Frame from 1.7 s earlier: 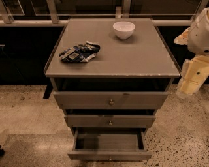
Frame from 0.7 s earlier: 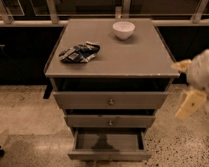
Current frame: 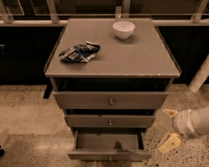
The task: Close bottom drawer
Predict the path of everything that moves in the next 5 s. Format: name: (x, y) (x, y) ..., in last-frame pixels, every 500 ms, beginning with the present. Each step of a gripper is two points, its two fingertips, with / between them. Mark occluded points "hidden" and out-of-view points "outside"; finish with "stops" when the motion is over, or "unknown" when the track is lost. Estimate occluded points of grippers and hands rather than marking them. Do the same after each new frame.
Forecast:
robot gripper with yellow fingers: (163, 110)/(159, 151) (158, 116)/(155, 140) (155, 122)/(154, 133) (154, 126)/(153, 129) (148, 124)/(148, 126) (141, 123)/(141, 125) (138, 127)/(138, 129) (138, 132)/(138, 134) (138, 140)/(138, 142) (138, 147)/(138, 149) (138, 152)/(138, 154)

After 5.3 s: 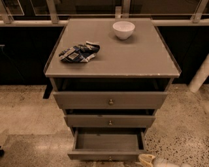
grey wooden drawer with brass knob: (110, 144) (110, 144) (110, 144) (110, 141) (110, 138) (110, 135) (110, 133) (110, 130) (109, 129) (109, 128) (110, 127)
robot gripper with yellow fingers: (139, 156)/(139, 158) (138, 158)/(138, 160) (137, 157)/(137, 159) (137, 153)/(137, 155) (137, 150)/(137, 152) (137, 147)/(137, 149) (136, 144)/(136, 145) (136, 141)/(136, 143) (135, 139)/(135, 141) (135, 137)/(135, 139) (135, 136)/(135, 138)

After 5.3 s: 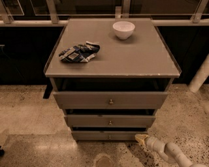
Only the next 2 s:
robot gripper with yellow fingers: (136, 135)/(136, 137) (136, 135)/(134, 138) (136, 135)/(133, 140) (137, 135)/(131, 142) (139, 135)/(131, 148)

